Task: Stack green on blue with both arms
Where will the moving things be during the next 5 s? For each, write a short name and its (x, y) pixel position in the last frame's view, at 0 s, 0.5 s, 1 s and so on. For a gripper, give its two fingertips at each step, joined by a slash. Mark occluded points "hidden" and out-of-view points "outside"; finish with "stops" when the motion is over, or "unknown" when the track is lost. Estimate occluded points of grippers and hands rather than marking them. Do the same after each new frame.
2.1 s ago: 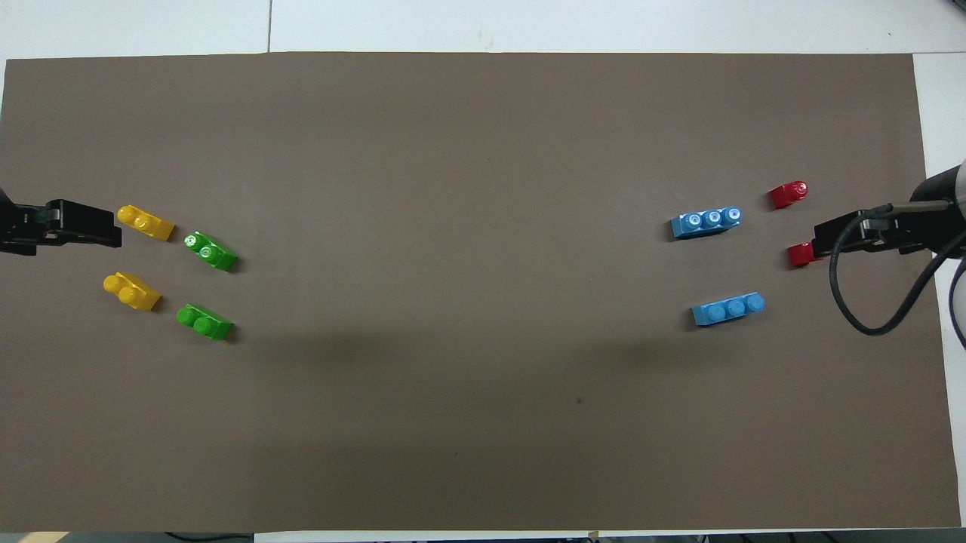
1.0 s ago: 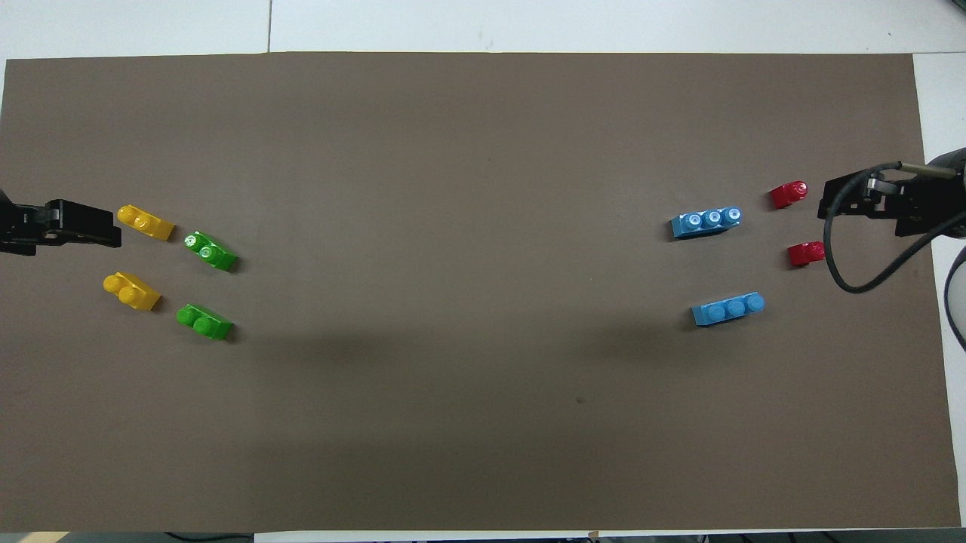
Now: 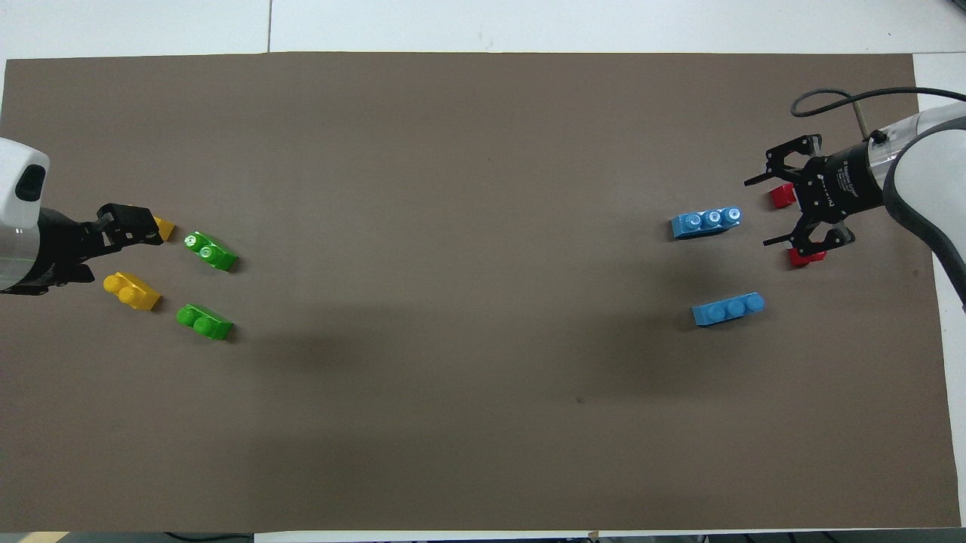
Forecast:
green brick: (210, 250) (210, 250) (210, 250) (210, 250) (210, 250) (210, 250) (210, 250) (209, 247) (228, 230) (298, 219) (385, 240)
long blue brick: (705, 223) (705, 223) (705, 223) (705, 223) (705, 223) (703, 220) (699, 210) (633, 177) (501, 200) (466, 249) (474, 259)
robot's left gripper: (151, 235)/(86, 270) (180, 229)/(129, 270) (195, 215)/(156, 258) (196, 208)/(165, 253) (208, 214)/(180, 259) (208, 220)/(180, 265) (211, 222)/(185, 263) (207, 233)/(196, 250) (209, 205)/(198, 223) (296, 206)/(290, 228) (384, 233)/(383, 255)
robot's right gripper: (767, 239)/(750, 185) (758, 227)/(743, 176) (752, 227)/(740, 178) (740, 228)/(728, 181) (733, 236)/(721, 190) (723, 230)/(715, 196) (713, 211)/(708, 192) (617, 175)/(617, 154) (510, 217)/(512, 197) (485, 259)/(485, 240) (493, 268)/(492, 249)

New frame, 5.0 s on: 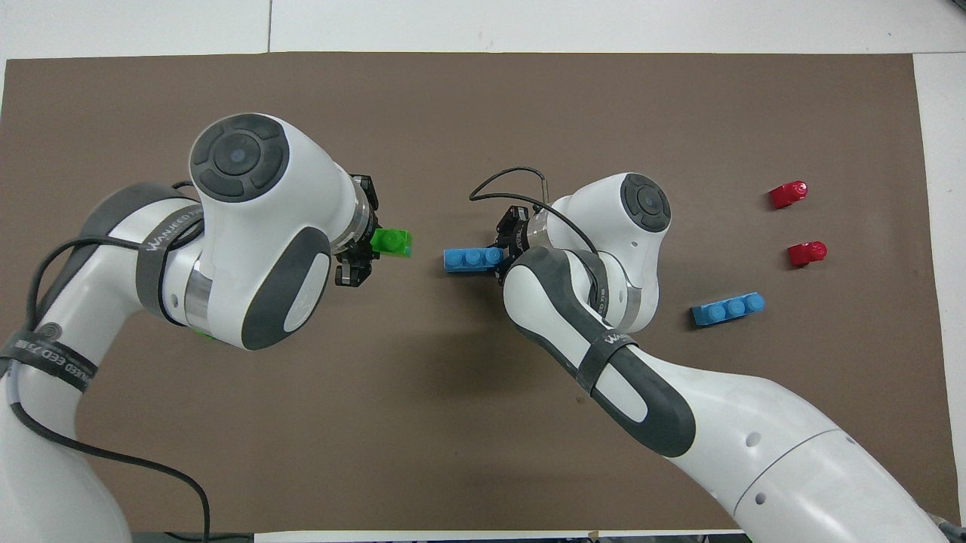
green brick: (388, 241) (442, 261) (459, 258) stops
robot's left gripper: (387, 234)/(385, 256) (426, 250)/(427, 271) (443, 249)/(445, 269) (443, 241)/(444, 261) (448, 245)/(449, 264) (452, 242)/(452, 274) (420, 222)/(418, 281) (359, 204)/(344, 266) (266, 182)/(228, 235) (156, 206)/(86, 233) (131, 230)/(50, 241)
robot's right gripper: (493, 268)/(492, 249) (492, 266)/(492, 247) (492, 266)/(492, 247) (492, 266)/(492, 247) (492, 266)/(492, 247) (494, 271)/(493, 245) (498, 284)/(498, 233) (533, 264)/(536, 213) (617, 241)/(607, 187) (691, 244)/(654, 204) (756, 243)/(700, 227)

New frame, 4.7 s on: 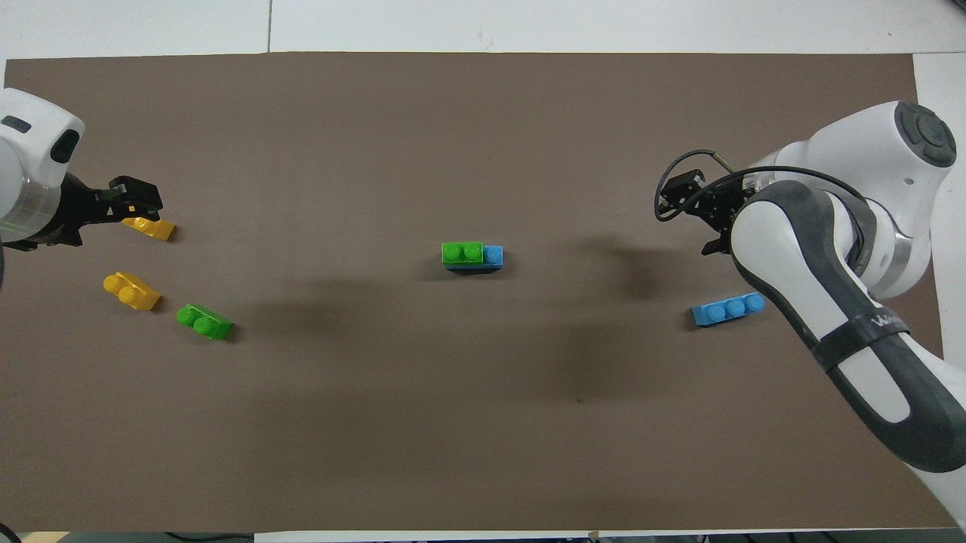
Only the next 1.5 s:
robot's left gripper: (144, 218)/(68, 237) (124, 233)/(41, 240) (114, 237)/(28, 244) (122, 236)/(41, 248)
robot's right gripper: (716, 247)/(670, 217) (781, 237)/(720, 227) (854, 254)/(777, 249) (884, 231)/(803, 229)

